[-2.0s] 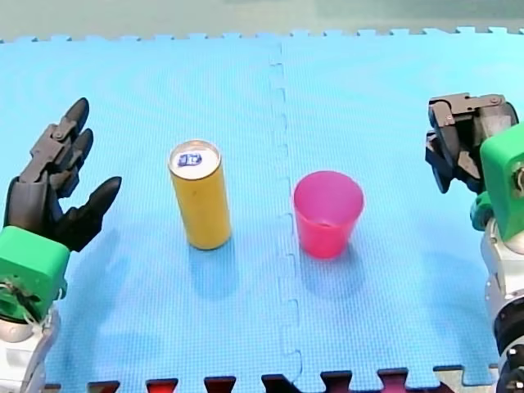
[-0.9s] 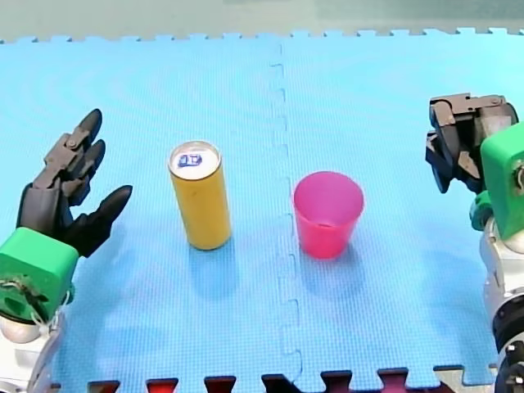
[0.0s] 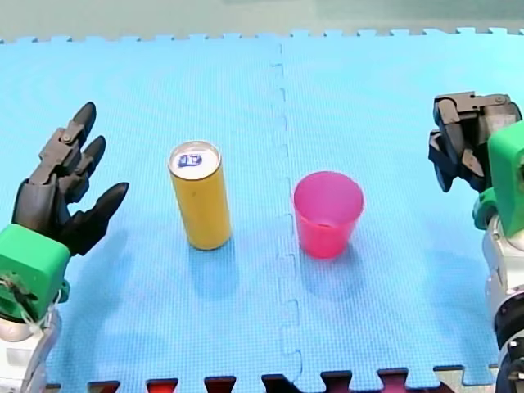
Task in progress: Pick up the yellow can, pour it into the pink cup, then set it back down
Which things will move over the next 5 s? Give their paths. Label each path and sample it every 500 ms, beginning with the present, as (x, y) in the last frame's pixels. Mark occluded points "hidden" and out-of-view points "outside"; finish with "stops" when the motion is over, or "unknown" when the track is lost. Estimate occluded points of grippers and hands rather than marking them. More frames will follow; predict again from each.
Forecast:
robot's left hand: (114, 156) (112, 153) (116, 160) (123, 165) (135, 170) (155, 172) (175, 174) (175, 176) (182, 175) (186, 177) (191, 177)

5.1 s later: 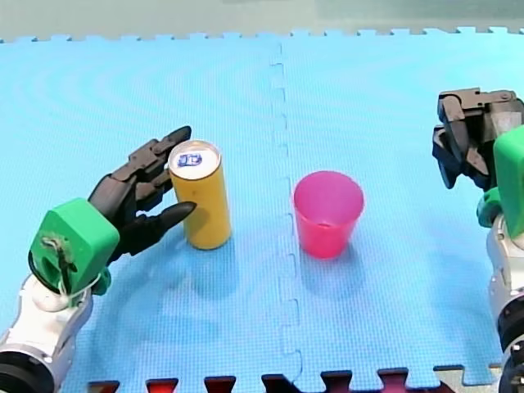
yellow can: (201, 196) (202, 196) (204, 195) (205, 195) (202, 195) (202, 195) (202, 195) (205, 195) (205, 193) (195, 187) (189, 187)
robot's left hand: (191, 178) (196, 180) (203, 183) (208, 185) (194, 178) (191, 172) (190, 172) (207, 178) (218, 181) (207, 164) (202, 163)
robot's right hand: (433, 158) (435, 160) (436, 162) (436, 162) (441, 163) (443, 162) stops

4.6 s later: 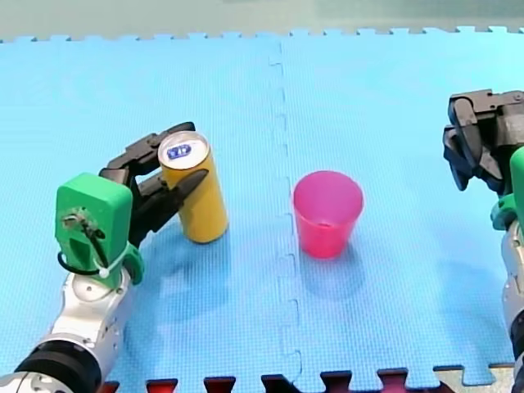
yellow can: (194, 187) (189, 187) (183, 185) (180, 174) (180, 167) (191, 160) (198, 153) (201, 152) (205, 149) (215, 145) (220, 146)
robot's left hand: (206, 164) (201, 163) (196, 162) (190, 149) (192, 141) (201, 135) (213, 127) (216, 128) (216, 127) (229, 120) (235, 120)
robot's right hand: (445, 163) (446, 162) (443, 162) (440, 163) (434, 164) (430, 166) (424, 170) stops

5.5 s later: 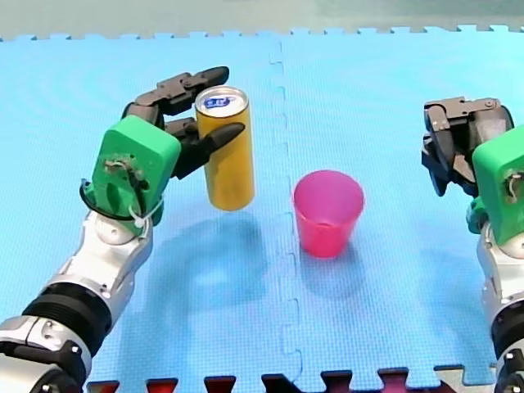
yellow can: (226, 147) (226, 141) (223, 131) (230, 129) (242, 129) (252, 131) (261, 134) (263, 137) (244, 142) (236, 143) (245, 138)
robot's left hand: (241, 122) (241, 116) (238, 107) (248, 105) (262, 104) (276, 107) (283, 107) (282, 117) (269, 128) (264, 135) (275, 127)

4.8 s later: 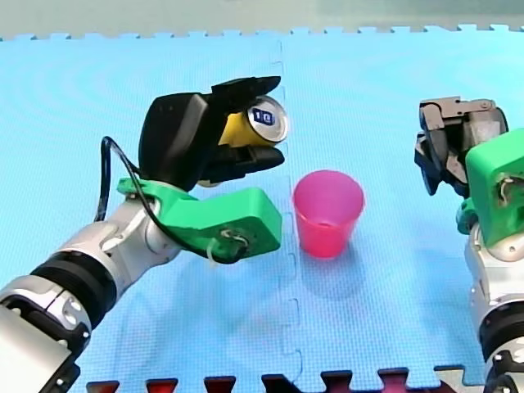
yellow can: (236, 142) (258, 131) (262, 136) (268, 150) (272, 160) (271, 159) (266, 156) (262, 155) (249, 157) (236, 160) (229, 158)
robot's left hand: (266, 134) (285, 118) (290, 120) (286, 130) (286, 136) (285, 137) (282, 134) (271, 130) (252, 132) (243, 132) (237, 130)
robot's right hand: (414, 166) (417, 165) (415, 164) (414, 165) (414, 166) (416, 166) (418, 165) (421, 165) (425, 167) stops

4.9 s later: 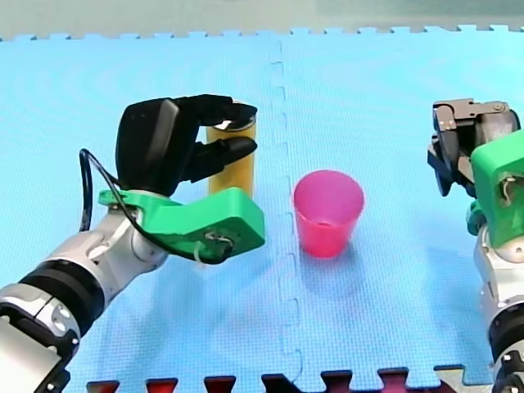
yellow can: (231, 160) (223, 154) (214, 148) (202, 153) (199, 155) (203, 157) (207, 164) (210, 169) (208, 174) stops
robot's left hand: (240, 131) (229, 121) (221, 116) (201, 120) (205, 122) (207, 122) (211, 129) (213, 132) (210, 121) (209, 120) (199, 134)

